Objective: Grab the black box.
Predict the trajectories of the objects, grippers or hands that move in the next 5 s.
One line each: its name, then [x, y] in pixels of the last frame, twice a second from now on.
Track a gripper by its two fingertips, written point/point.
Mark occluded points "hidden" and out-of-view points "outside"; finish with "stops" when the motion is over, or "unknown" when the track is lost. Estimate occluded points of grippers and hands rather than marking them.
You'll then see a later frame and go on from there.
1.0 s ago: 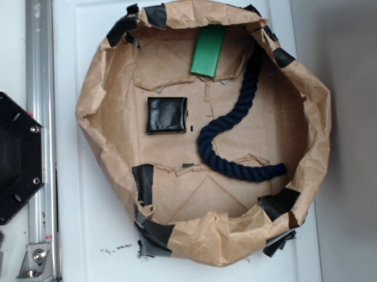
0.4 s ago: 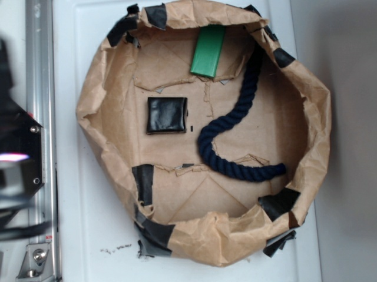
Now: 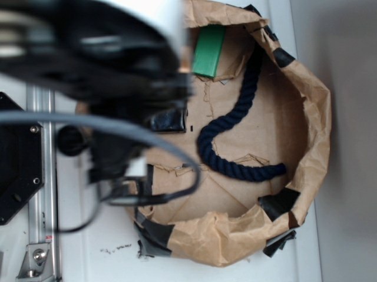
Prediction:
robot's right gripper: [145, 84]/[143, 164] [180, 81]/[173, 141] [175, 84]/[167, 141] [177, 83]/[169, 141] [169, 76]/[165, 127] [166, 74]/[162, 125] [171, 86]/[169, 136] [177, 98]/[174, 147] [181, 116]/[174, 163] [179, 120]/[172, 162] [190, 116]/[183, 166]

